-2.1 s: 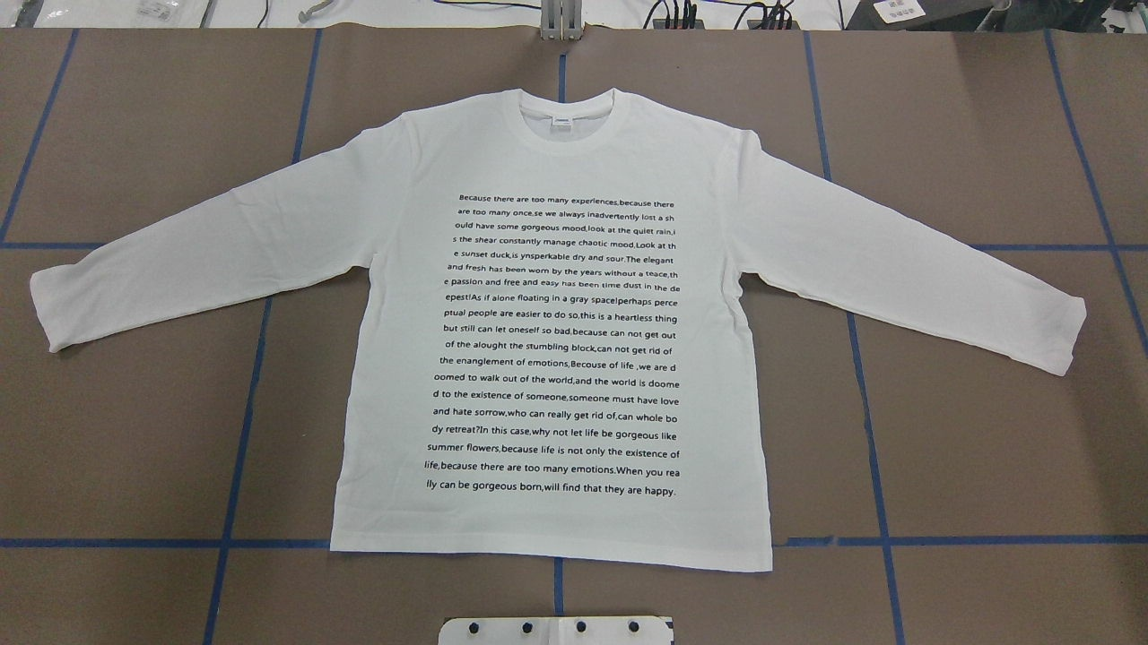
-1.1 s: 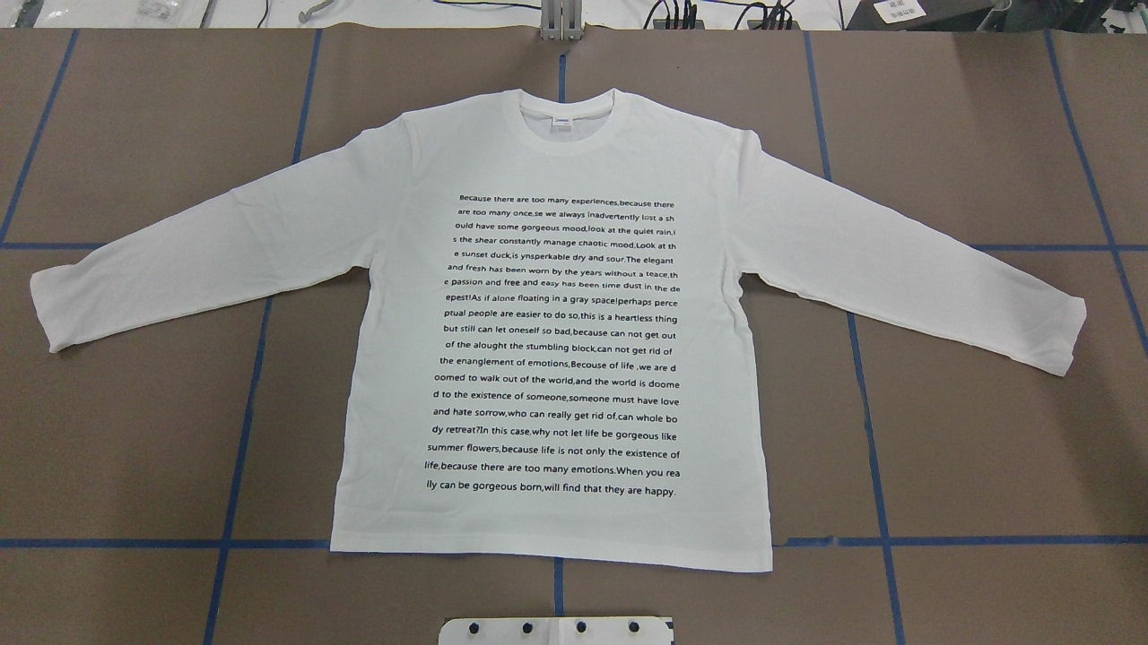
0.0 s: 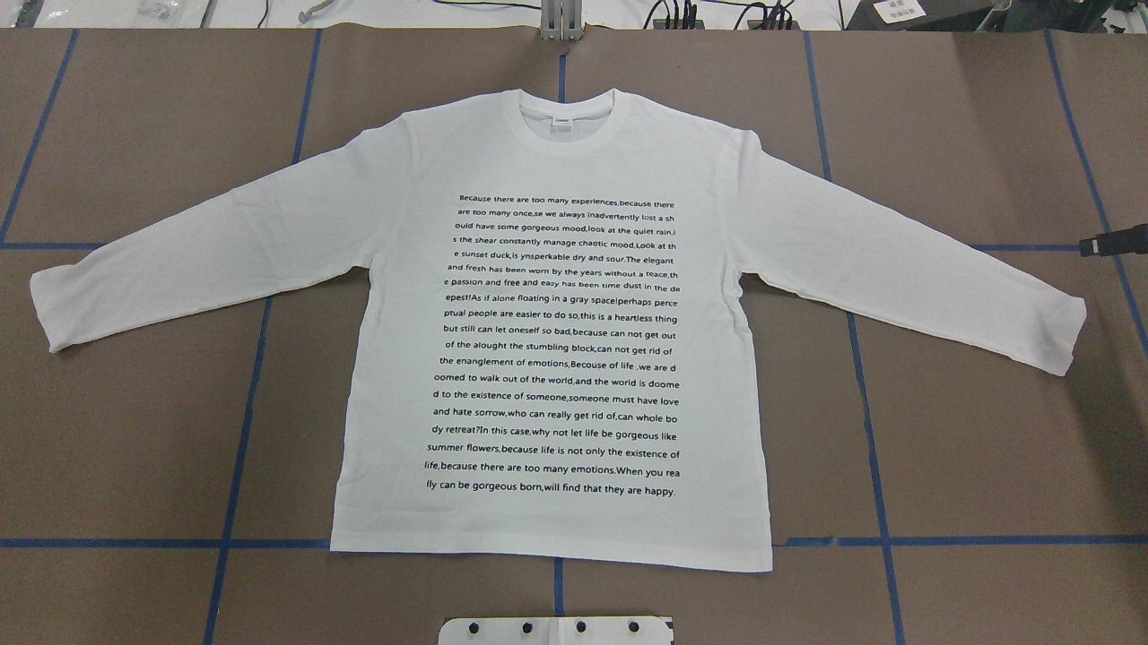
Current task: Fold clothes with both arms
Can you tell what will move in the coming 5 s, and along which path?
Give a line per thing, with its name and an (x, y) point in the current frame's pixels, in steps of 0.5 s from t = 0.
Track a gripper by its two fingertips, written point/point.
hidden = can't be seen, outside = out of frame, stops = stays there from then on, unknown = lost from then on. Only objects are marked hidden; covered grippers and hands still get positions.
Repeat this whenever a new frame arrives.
white long-sleeved printed shirt: (558, 317) (558, 317) (558, 317) (558, 317) (558, 317) (560, 317) (556, 313) (540, 310) (516, 315) (504, 322) (504, 326)
robot's right gripper: (1085, 249)/(1137, 241) (1046, 277)/(1095, 269) (1047, 301)/(1094, 293) (1052, 311)/(1088, 305) (1064, 308)/(1066, 308) (1072, 283)/(1072, 283) (1040, 191)/(1040, 191) (924, 74)/(924, 74) (711, 59)/(711, 59) (511, 94)/(511, 94) (423, 148)/(424, 148)

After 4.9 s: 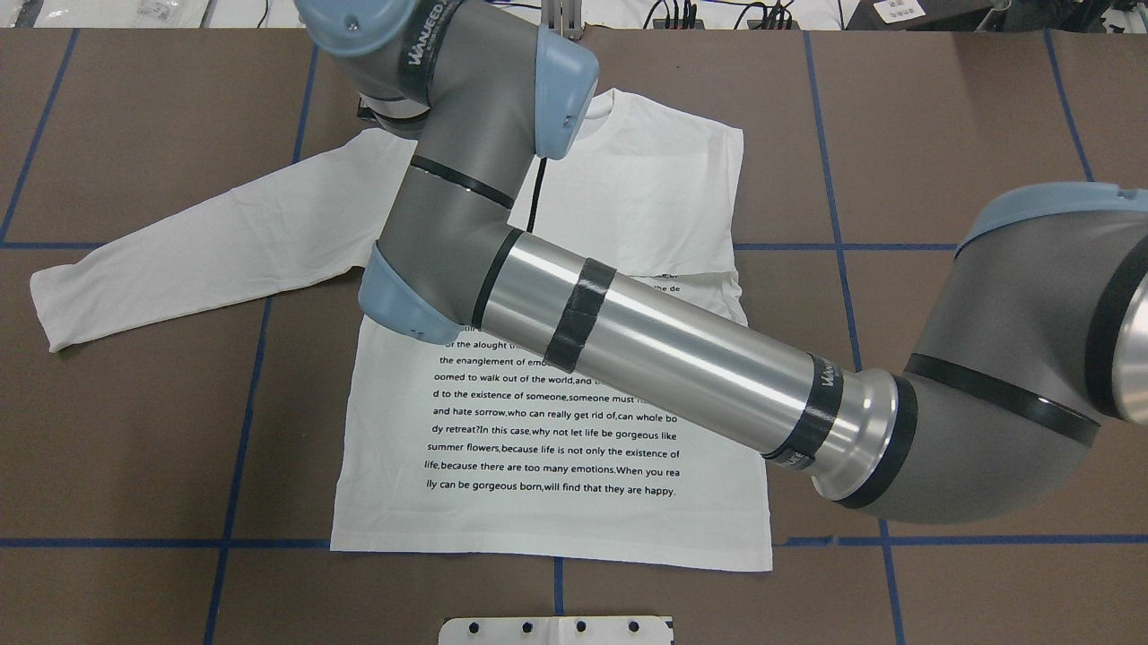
robot's left gripper: outside outside outside outside outside outside (20, 300)/(57, 346) (37, 316)/(69, 359) (49, 329)/(68, 354) (68, 332)/(69, 333) (63, 228)/(64, 229)
robot's right gripper: (436, 144)/(436, 144) (384, 140)/(404, 144) (380, 93)/(451, 112) (538, 39)/(612, 50) (800, 55)/(872, 50) (1047, 115)/(1110, 97) (1136, 182)/outside (1143, 192)/outside stops

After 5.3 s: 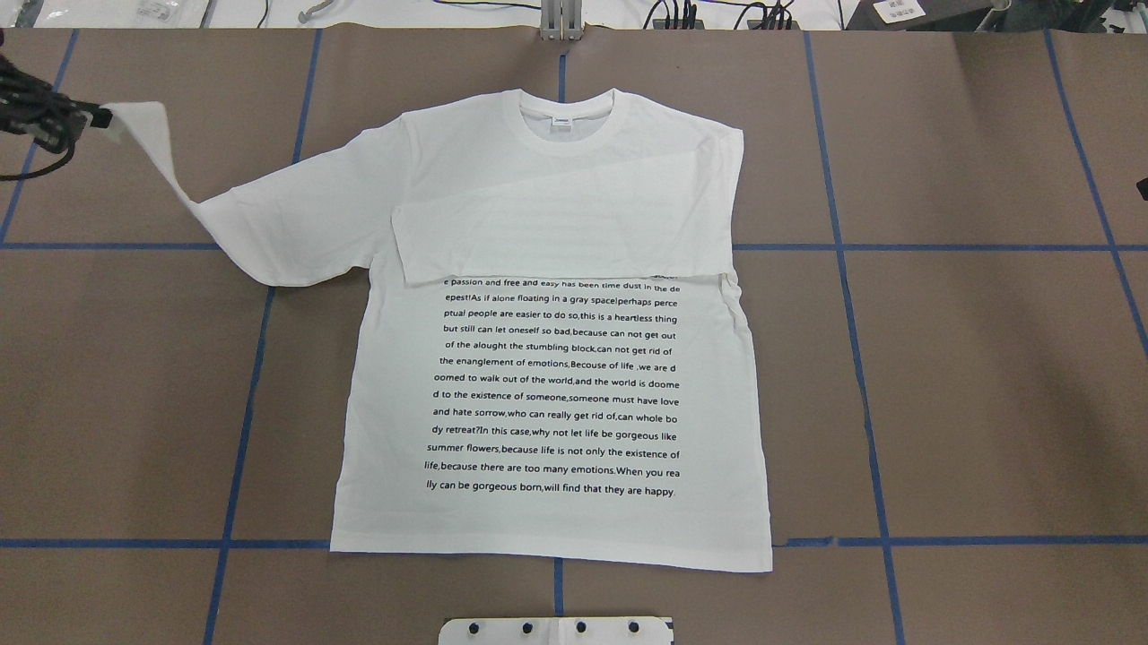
white long-sleeved printed shirt: (524, 324) (540, 327) (556, 335) stops
robot's left gripper: (112, 114)/(113, 115) (289, 0)/(290, 1) (543, 85)/(545, 85) (673, 207)/(674, 207) (671, 250)/(699, 263) (559, 203)/(616, 241) (416, 207)/(470, 252) (273, 281)/(333, 319) (272, 412)/(335, 433) (313, 500)/(363, 508) (316, 518)/(362, 526)
robot's right gripper: (1141, 193)/outside (1143, 197)/outside outside outside outside (1086, 193)/outside (925, 233)/(995, 229) (822, 362)/(898, 365) (796, 472)/(872, 478) (797, 487)/(872, 492) (795, 488)/(871, 493)

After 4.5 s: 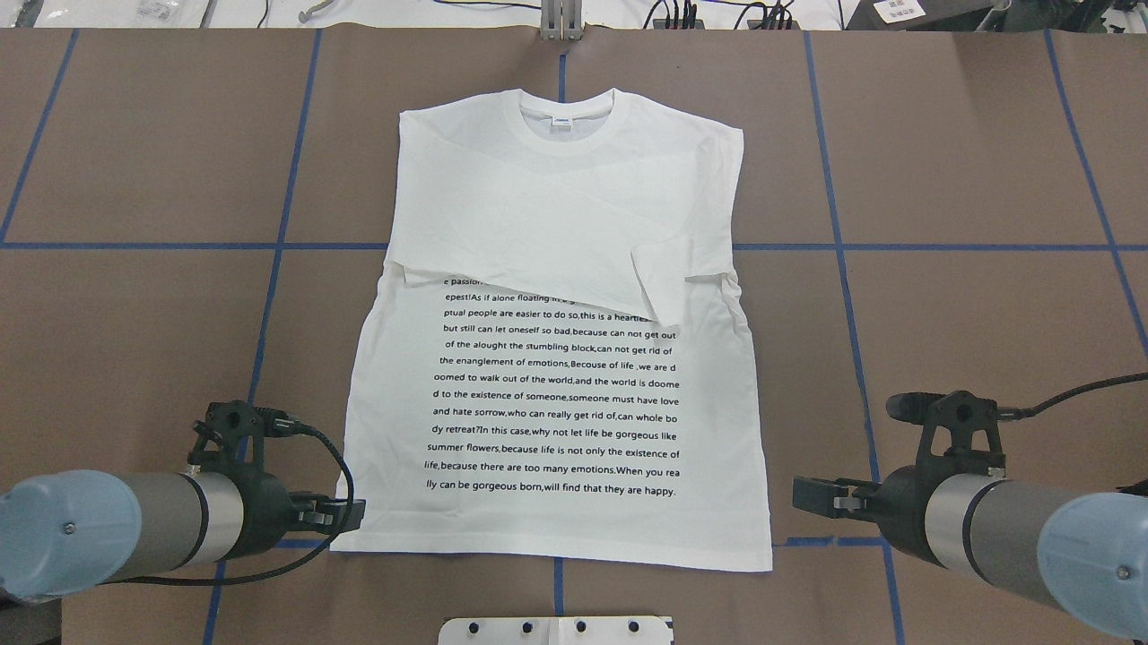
robot's left gripper: (312, 498)/(363, 507) (316, 518)/(362, 525) (328, 530)/(357, 534) (331, 534)/(359, 537) (337, 547)/(363, 549) (352, 555)/(353, 555) (372, 553)/(373, 553) stops
robot's right gripper: (797, 487)/(872, 492) (795, 488)/(871, 493) (795, 489)/(870, 494) (794, 489)/(870, 494) (794, 490)/(870, 495) (791, 497)/(866, 502) (764, 523)/(826, 537) (727, 527)/(779, 544) (728, 533)/(779, 551) (729, 538)/(775, 553) (735, 543)/(770, 554)

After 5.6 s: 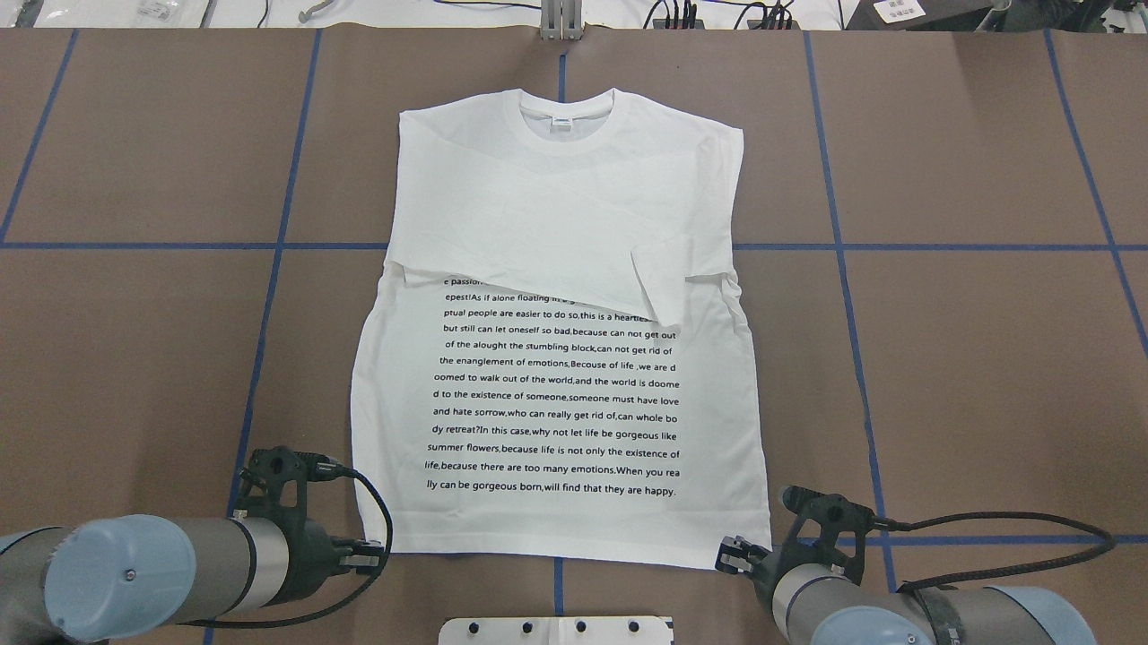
white long-sleeved printed shirt: (560, 340) (566, 362) (573, 383) (571, 411) (574, 334) (576, 285) (575, 279) stops
robot's left gripper: (377, 550)/(378, 550) (379, 549)/(380, 549) (363, 561)/(365, 561) (297, 552)/(299, 553) (327, 360)/(329, 360) (340, 219)/(341, 219) (407, 172)/(408, 172) (417, 166)/(418, 166) (411, 168)/(415, 169) (375, 177)/(422, 191) (372, 286)/(428, 305)
robot's right gripper: (735, 545)/(776, 558) (752, 551)/(755, 552) (785, 556)/(788, 557) (836, 549)/(839, 550) (839, 411)/(842, 412) (819, 252)/(822, 253) (755, 166)/(758, 167) (745, 162)/(747, 162) (753, 167)/(755, 167) (743, 166)/(787, 175) (742, 170)/(806, 181)

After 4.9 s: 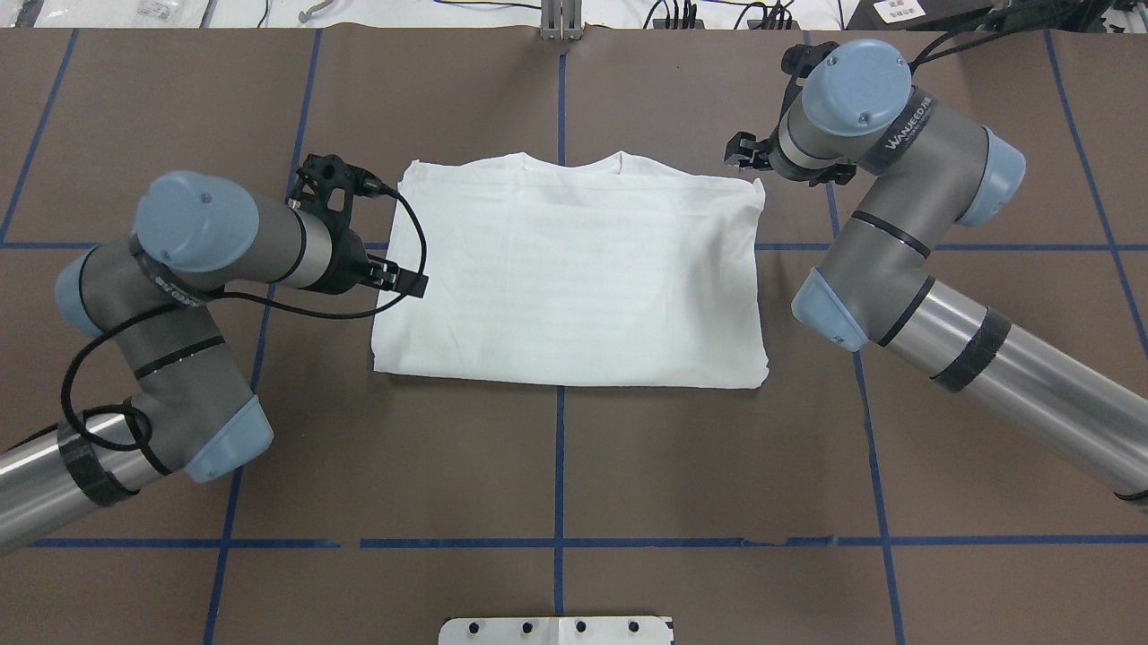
white long-sleeved printed shirt: (572, 276) (572, 276) (572, 276) (572, 276) (571, 277) (530, 277) (464, 251) (436, 219) stops
robot's left gripper: (367, 264)/(424, 283) (374, 330)/(430, 347) (380, 343)/(423, 350) (388, 352)/(424, 357) (407, 360)/(409, 361) (326, 309)/(328, 309) (268, 158)/(269, 159) (312, 82)/(314, 83) (293, 74)/(322, 87) (263, 77)/(321, 102) (264, 84)/(322, 107)
robot's right gripper: (743, 170)/(807, 181) (740, 170)/(804, 181) (739, 170)/(803, 181) (737, 170)/(801, 181) (735, 169)/(799, 179) (730, 170)/(794, 182) (708, 181)/(772, 193) (670, 195)/(734, 208) (593, 187)/(656, 208) (530, 209)/(587, 233) (518, 241)/(566, 258)

